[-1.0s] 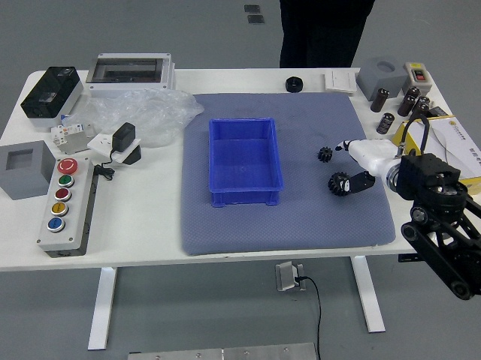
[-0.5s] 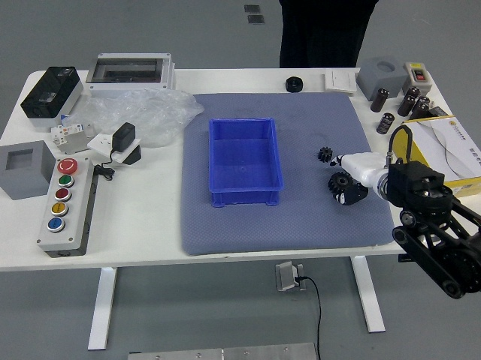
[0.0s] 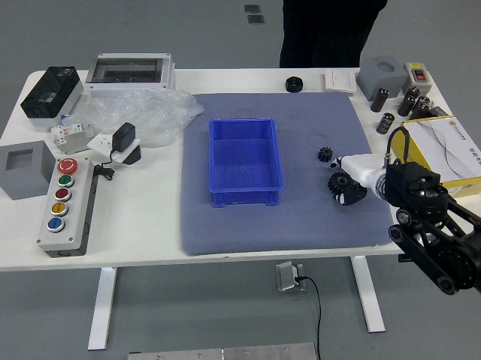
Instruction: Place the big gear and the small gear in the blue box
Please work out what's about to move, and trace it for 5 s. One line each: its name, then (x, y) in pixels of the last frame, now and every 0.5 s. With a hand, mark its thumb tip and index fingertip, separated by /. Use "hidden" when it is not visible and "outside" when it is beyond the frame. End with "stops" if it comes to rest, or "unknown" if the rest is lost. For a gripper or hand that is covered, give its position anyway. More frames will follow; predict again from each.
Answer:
big black gear: (340, 183) (340, 183) (341, 183) (339, 172) (328, 132) (276, 120) (251, 140) (224, 164) (218, 169) stops
white and black robot hand: (335, 197)/(331, 166) (337, 199)/(333, 172) (337, 196)/(336, 171) (334, 184)/(335, 161) (324, 146)/(324, 119) (272, 135)/(273, 107) (248, 152)/(249, 126) (243, 152)/(248, 107) (288, 141)/(298, 105) (315, 146)/(322, 127) (321, 154)/(326, 139)

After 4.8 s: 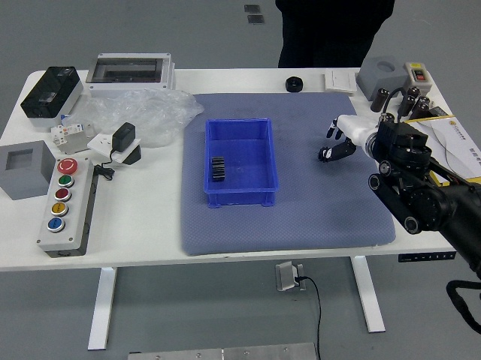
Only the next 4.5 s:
small black gear: (325, 155) (324, 155) (325, 155) (326, 154) (328, 152) (330, 143) (320, 125) (272, 117) (242, 137) (237, 146)
white and black robot hand: (322, 152)/(328, 137) (319, 157)/(325, 142) (321, 160)/(325, 145) (323, 162)/(325, 147) (327, 159)/(327, 145) (330, 151)/(329, 137) (321, 135)/(318, 117) (276, 131)/(269, 107) (247, 145)/(239, 117) (247, 143)/(247, 99)

